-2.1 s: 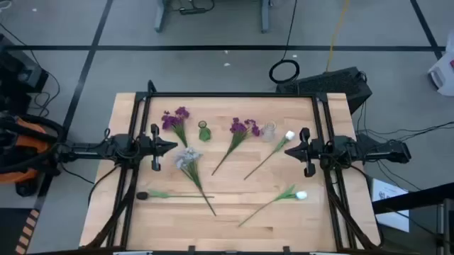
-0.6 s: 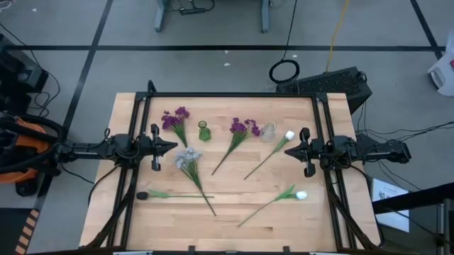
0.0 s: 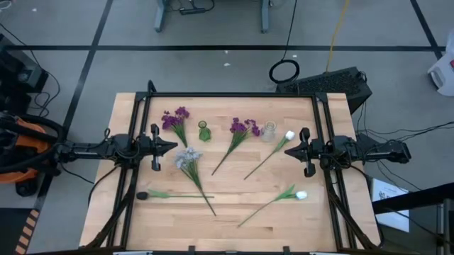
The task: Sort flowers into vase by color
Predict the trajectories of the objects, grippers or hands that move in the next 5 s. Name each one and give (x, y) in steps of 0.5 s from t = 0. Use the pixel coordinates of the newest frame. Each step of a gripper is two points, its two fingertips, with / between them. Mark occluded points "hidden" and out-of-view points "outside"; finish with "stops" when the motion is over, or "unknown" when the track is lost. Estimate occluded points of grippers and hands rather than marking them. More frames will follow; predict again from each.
robot's right gripper: (284, 152)/(284, 152) (284, 152)/(284, 152) (284, 152)/(284, 152) (284, 152)/(284, 152) (284, 152)/(284, 152) (284, 152)/(284, 152) (284, 152)/(284, 152) (290, 147)/(290, 147) (292, 135)/(292, 135) (292, 123)/(292, 123) (268, 137)/(268, 137)

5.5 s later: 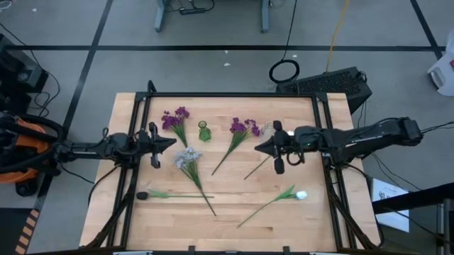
robot's left gripper: (176, 140)/(176, 140) (180, 137)/(180, 138) (196, 162)/(196, 162) (201, 172)/(201, 172) (201, 171)/(202, 172) (195, 174)/(205, 179) (191, 180)/(205, 183) (189, 179)/(204, 179) (191, 173)/(201, 173) (193, 173)/(193, 173) (199, 172)/(200, 172)
robot's right gripper: (254, 149)/(254, 149) (251, 162)/(251, 162) (250, 166)/(250, 166) (250, 164)/(250, 164) (248, 158)/(248, 158) (245, 163)/(245, 163) (245, 164)/(245, 164) (244, 163)/(244, 163) (244, 163)/(244, 163) (244, 167)/(244, 167) (244, 174)/(244, 174)

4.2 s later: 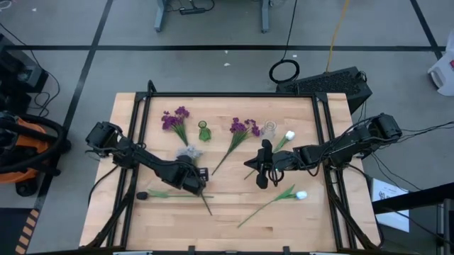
pale blue flower bunch: (193, 171) (197, 169) (202, 167) (213, 163) (224, 160) (229, 162) (235, 163) (252, 162) (275, 162) (280, 168) (286, 173)
robot's left gripper: (192, 173)/(197, 173) (193, 173)/(194, 173) (204, 172)/(205, 172) (219, 166)/(220, 166) (224, 168)/(224, 169) (232, 169)/(232, 170) (233, 170)/(233, 174) (225, 170)/(227, 187) (234, 167)/(238, 183) (250, 163)/(255, 178) (253, 162)/(257, 174)
robot's right gripper: (244, 163)/(244, 163) (244, 170)/(244, 170) (242, 176)/(242, 176) (236, 175)/(236, 174) (235, 174)/(233, 163) (230, 174)/(229, 162) (229, 168)/(229, 167) (251, 163)/(251, 163) (275, 167)/(275, 167) (285, 167)/(286, 167) (289, 171)/(289, 170)

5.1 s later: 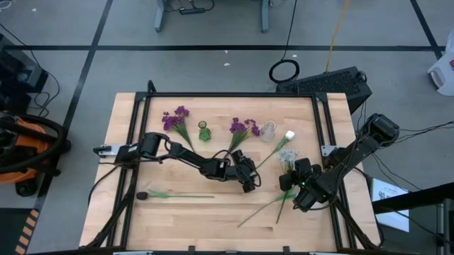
pale blue flower bunch: (287, 174) (285, 176) (283, 177) (280, 176) (278, 176) stops
white tulip: (275, 151) (275, 154) (275, 158) (274, 151) (274, 162) (278, 178) (277, 182) stops
robot's left gripper: (253, 162)/(257, 173) (254, 166)/(255, 169) (253, 169)/(253, 169) (250, 161)/(250, 161) (251, 178)/(251, 178) (259, 190)/(259, 190) (256, 199)/(258, 201) (250, 210)/(254, 218) (243, 220)/(245, 224) (245, 209)/(245, 211) (230, 161)/(232, 164)
robot's right gripper: (289, 171)/(289, 171) (287, 171)/(293, 169) (284, 168)/(292, 164) (282, 166)/(290, 161) (281, 164)/(288, 157) (279, 162)/(285, 154) (278, 168)/(284, 160) (279, 181)/(285, 172) (281, 187)/(286, 178) (278, 180)/(284, 170) (275, 169)/(282, 159)

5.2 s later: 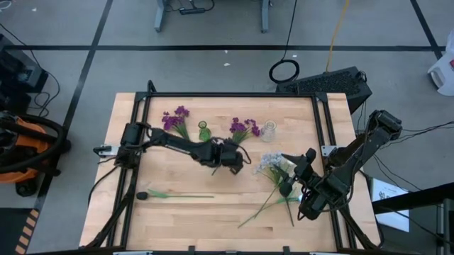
purple flower bunch: (239, 138) (238, 139) (232, 146) (222, 155) (211, 165) (216, 159) stops
robot's left gripper: (228, 149)/(234, 155) (229, 146)/(235, 151) (230, 151)/(231, 151) (214, 168)/(215, 169) (204, 177)/(205, 178) (213, 172)/(214, 173) (205, 165)/(215, 169) (185, 154)/(195, 154) (185, 146)/(194, 146) (185, 147)/(188, 147) (178, 149)/(179, 149)
robot's right gripper: (274, 163)/(281, 154) (273, 160)/(281, 151) (271, 164)/(278, 155) (269, 171)/(275, 161) (266, 174)/(272, 164) (265, 171)/(271, 161) (264, 168)/(271, 158) stops

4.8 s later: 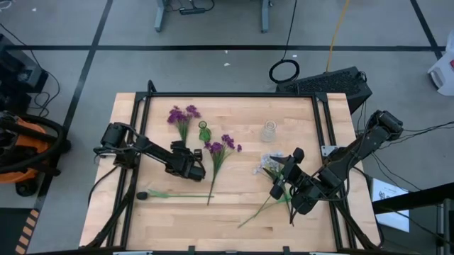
purple flower bunch: (184, 126) (175, 120) (219, 130) (223, 139) (227, 147) (228, 150) stops
black tulip: (167, 196) (167, 196) (167, 196) (167, 196) (167, 196) (167, 196) (167, 196) (167, 196) (167, 196) (163, 190) (163, 184)
robot's left gripper: (182, 148)/(183, 148) (176, 143)/(176, 143) (208, 158)/(209, 159) (219, 166)/(220, 166) (217, 170)/(220, 172) (201, 181)/(207, 190) (179, 193)/(179, 203) (170, 189)/(168, 197) (170, 193)/(169, 197) (165, 189)/(165, 190) (166, 182)/(166, 182)

